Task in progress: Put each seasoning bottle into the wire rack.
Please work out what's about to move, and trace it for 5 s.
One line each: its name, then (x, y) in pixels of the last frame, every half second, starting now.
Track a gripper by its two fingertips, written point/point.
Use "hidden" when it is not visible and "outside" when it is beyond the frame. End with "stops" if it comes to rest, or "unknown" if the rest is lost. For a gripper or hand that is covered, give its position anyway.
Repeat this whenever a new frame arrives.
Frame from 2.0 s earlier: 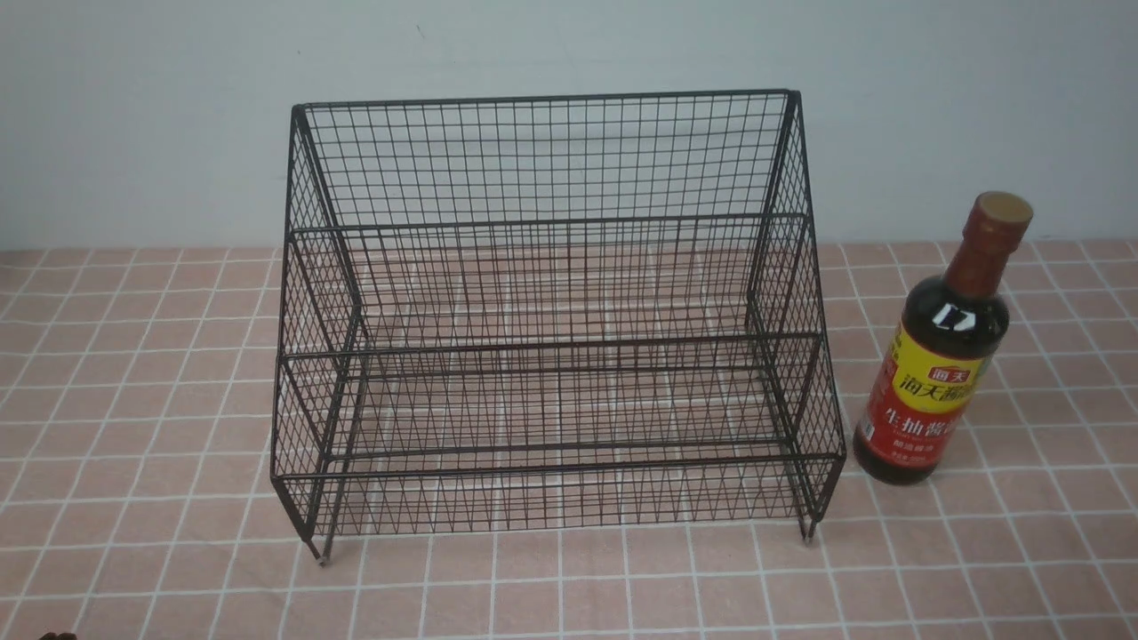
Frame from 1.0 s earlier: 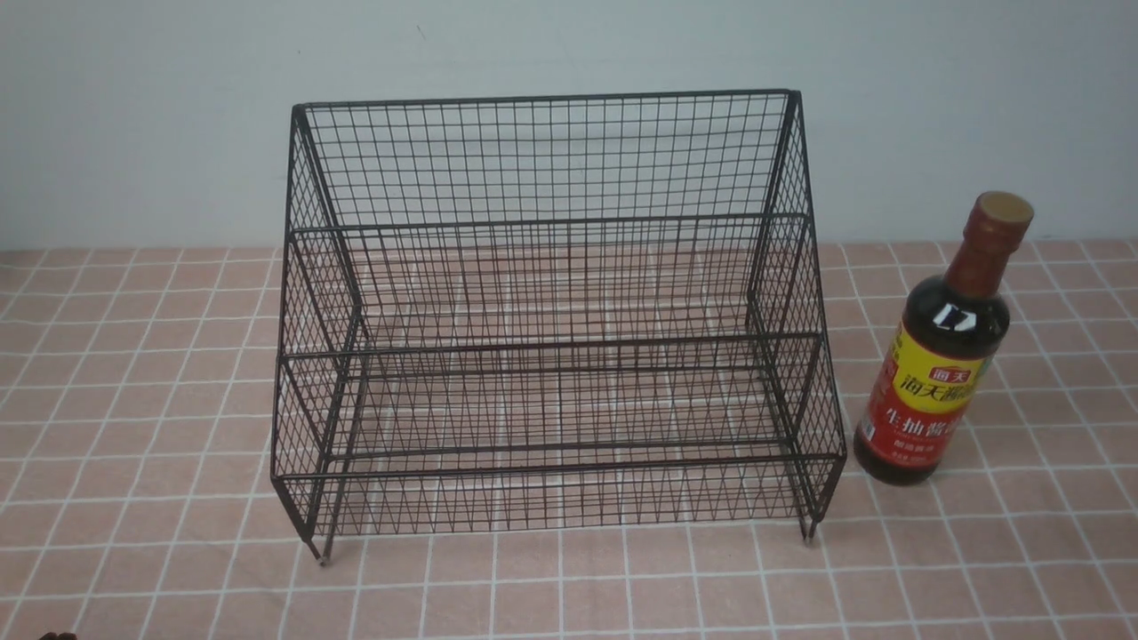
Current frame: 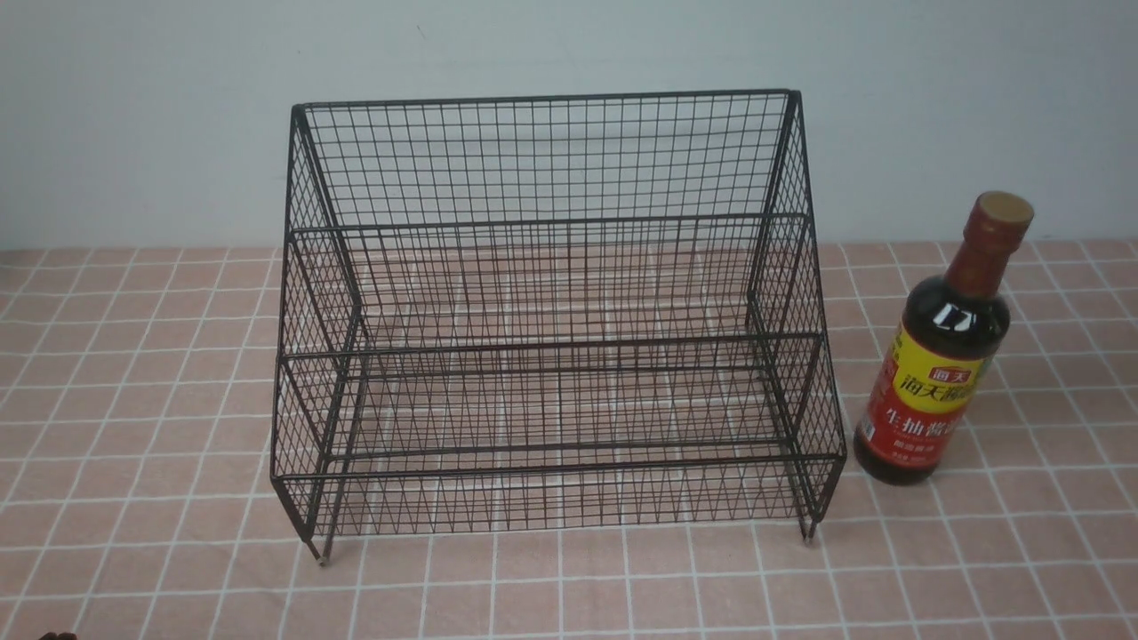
soy sauce bottle: (939, 354) (939, 354) (939, 354) (937, 354) (1037, 163) (993, 97) (811, 149) (722, 203) (710, 246) (698, 289) (686, 305)
robot's right gripper: outside (1083, 186)/(1127, 182) (964, 193)/(1037, 186) (936, 260)/(975, 256) (1059, 46)/(1112, 29) outside outside (691, 90)/(723, 71) (683, 192)/(712, 177) (672, 193)/(711, 174) (717, 68)/(768, 44)

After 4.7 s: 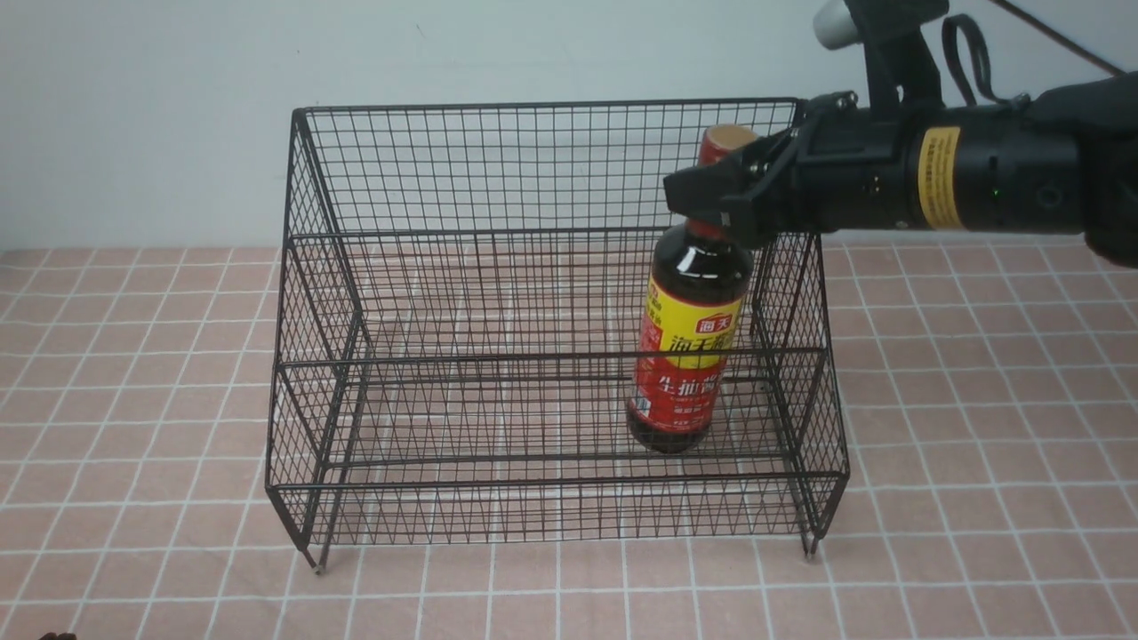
soy sauce bottle: (693, 306) (682, 304) (670, 303) stops
robot's right gripper: (673, 186)/(716, 166) outside outside outside (1077, 305)/(1078, 305) (1109, 295)/(1109, 295) outside outside stops

